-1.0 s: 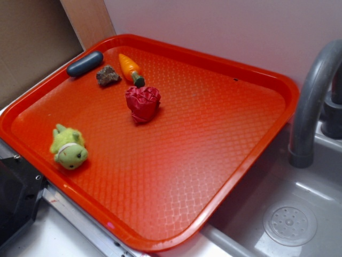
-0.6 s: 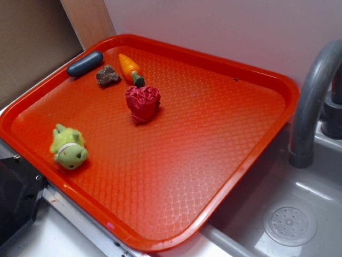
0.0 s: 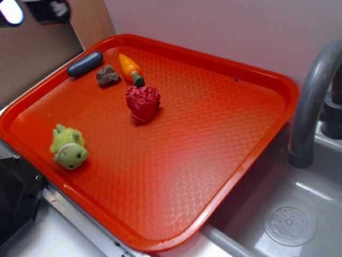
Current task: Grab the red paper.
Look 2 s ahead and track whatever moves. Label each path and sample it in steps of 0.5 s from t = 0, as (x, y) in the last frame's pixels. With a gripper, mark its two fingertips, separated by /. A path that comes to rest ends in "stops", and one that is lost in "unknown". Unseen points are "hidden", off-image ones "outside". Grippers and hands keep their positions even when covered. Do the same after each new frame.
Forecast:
robot's right gripper: (25, 18)/(62, 16) (111, 57)/(148, 59) (129, 78)/(164, 86) (131, 91)/(165, 101) (141, 101)/(166, 109)

